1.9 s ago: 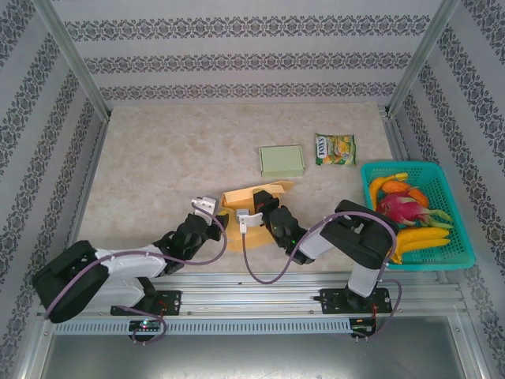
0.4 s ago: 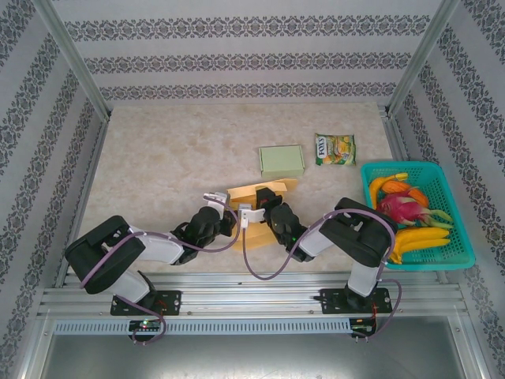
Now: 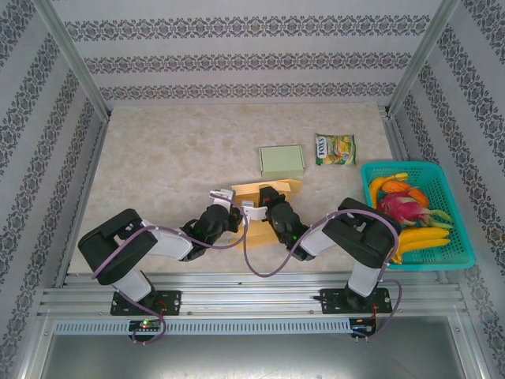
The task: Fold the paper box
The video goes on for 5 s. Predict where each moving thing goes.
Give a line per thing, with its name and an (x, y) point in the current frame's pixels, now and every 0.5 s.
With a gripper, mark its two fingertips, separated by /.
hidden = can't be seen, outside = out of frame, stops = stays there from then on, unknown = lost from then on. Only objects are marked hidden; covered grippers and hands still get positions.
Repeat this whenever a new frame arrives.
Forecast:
robot's left gripper: (232, 204)/(240, 206) (232, 197)/(243, 199) (227, 192)/(230, 192) (223, 192)/(228, 191) (219, 192)/(229, 191) (215, 193)/(228, 193) (216, 199)/(229, 199) (224, 204)/(228, 204) (217, 206)/(226, 205) (210, 207)/(226, 208) (207, 207)/(223, 209)

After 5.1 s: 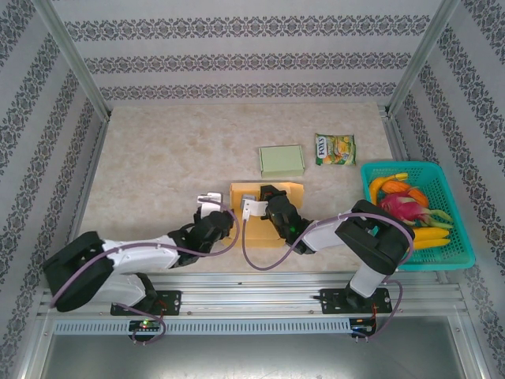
orange paper box: (263, 213) (267, 212) (262, 210) (246, 206) (238, 210) (234, 212) (234, 213) (238, 213) (243, 212) stops
robot's left gripper: (212, 207)/(228, 209) (226, 196)/(234, 196) (226, 196)/(226, 196) (211, 196)/(211, 196) (205, 201)/(205, 201) (201, 202)/(202, 202) (204, 204)/(204, 204) (211, 203)/(211, 203) stops
robot's right gripper: (262, 187)/(262, 187) (265, 186)/(265, 186) (262, 190)/(264, 184) (274, 195)/(285, 183) (265, 191)/(278, 187) (245, 186)/(259, 183) (232, 191)/(244, 190) (241, 198)/(253, 197) (268, 209)/(282, 206) (274, 211)/(289, 207) (271, 213)/(286, 209)

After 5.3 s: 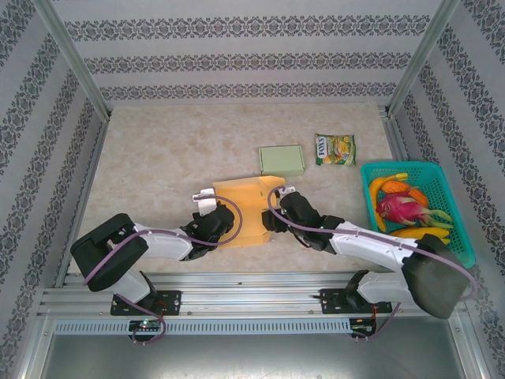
orange paper box: (245, 209) (247, 211) (248, 213) (248, 215) (247, 214) (246, 223) (244, 222) (241, 223) stops
robot's left gripper: (214, 202)/(215, 202) (219, 202)/(219, 202) (221, 202)/(221, 201) (221, 202)/(221, 202) (219, 204)/(219, 204) (219, 208)/(219, 208) (219, 208)/(220, 208) (216, 206)/(216, 206) (217, 208)/(217, 209) stops
robot's right gripper: (266, 214)/(280, 211) (266, 205)/(280, 204) (255, 207)/(267, 204) (255, 209)/(268, 206) (290, 206)/(304, 203) (297, 208)/(310, 205) (286, 212)/(297, 208) (299, 207)/(312, 205) (284, 217)/(295, 213) (267, 223)/(278, 216) (261, 221)/(273, 214)

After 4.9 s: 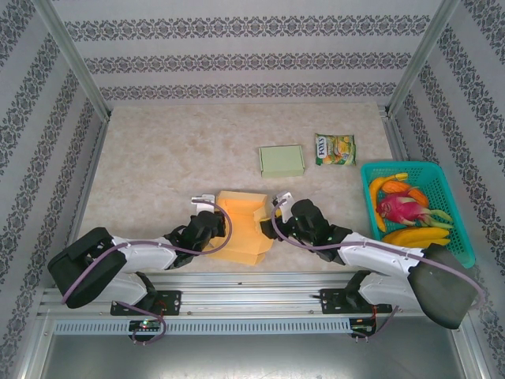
orange paper box: (241, 227) (240, 225) (243, 221) (245, 215) (243, 216) (237, 219) (235, 222) (236, 224) (241, 225) (242, 222) (241, 216)
robot's left gripper: (219, 210)/(220, 210) (220, 210)/(220, 210) (220, 209)/(220, 210) (218, 210)/(218, 210) (216, 211)/(216, 211) (208, 209)/(208, 209) (205, 210)/(206, 210) (210, 212)/(210, 213) stops
robot's right gripper: (261, 221)/(272, 214) (257, 218)/(269, 210) (262, 209)/(270, 205) (262, 203)/(272, 199) (254, 207)/(265, 201) (268, 200)/(282, 191) (262, 213)/(273, 203) (258, 216)/(267, 205) (260, 204)/(269, 197) (251, 204)/(259, 197) (250, 206)/(259, 200)

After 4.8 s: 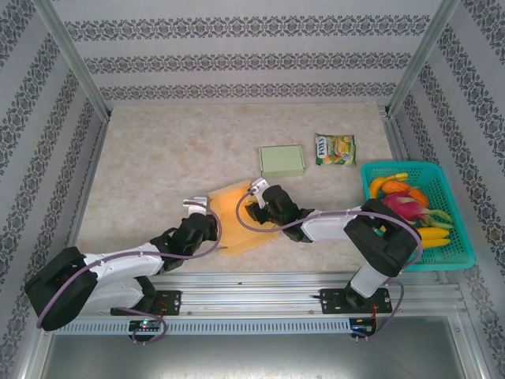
orange paper box: (241, 217) (241, 213) (239, 209) (238, 203) (238, 199) (239, 207) (236, 206) (233, 206) (231, 207) (230, 204) (233, 194)
robot's left gripper: (212, 214)/(212, 214) (212, 213)/(213, 213) (212, 210)/(213, 210) (203, 199)/(203, 199) (208, 198)/(208, 198) (210, 207)/(211, 207) (204, 210)/(213, 211) (189, 209)/(207, 209) (191, 202)/(211, 204) (205, 190)/(211, 191) (199, 187)/(212, 188)
robot's right gripper: (249, 204)/(259, 197) (249, 201)/(257, 197) (250, 196)/(261, 189) (251, 189)/(262, 182) (265, 174)/(276, 169) (256, 193)/(265, 186) (251, 198)/(259, 191) (258, 199)/(268, 192) (256, 195)/(266, 188) (256, 196)/(266, 190) (261, 182)/(273, 175)

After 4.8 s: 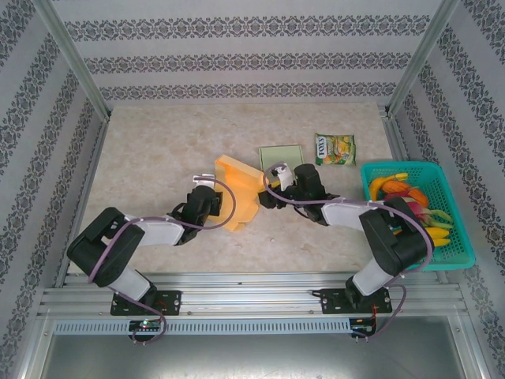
orange paper box: (233, 194) (234, 194) (233, 193) (233, 192) (235, 194) (236, 196) (238, 195) (237, 196) (236, 199) (234, 201) (243, 211)
robot's left gripper: (205, 190)/(217, 192) (185, 184)/(199, 184) (189, 190)/(202, 189) (198, 178)/(211, 178) (201, 179)/(213, 179) (186, 183)/(199, 180) (184, 187)/(197, 184) (184, 187)/(197, 185) (184, 188)/(197, 185) (185, 185)/(199, 183) (191, 197)/(204, 197)
robot's right gripper: (258, 194)/(269, 187) (249, 164)/(262, 153) (246, 171)/(257, 161) (247, 175)/(256, 167) (251, 173)/(261, 163) (239, 176)/(246, 160) (254, 168)/(264, 153) (265, 175)/(275, 163) (268, 177)/(271, 174) (260, 169)/(260, 169) (257, 177)/(257, 177)

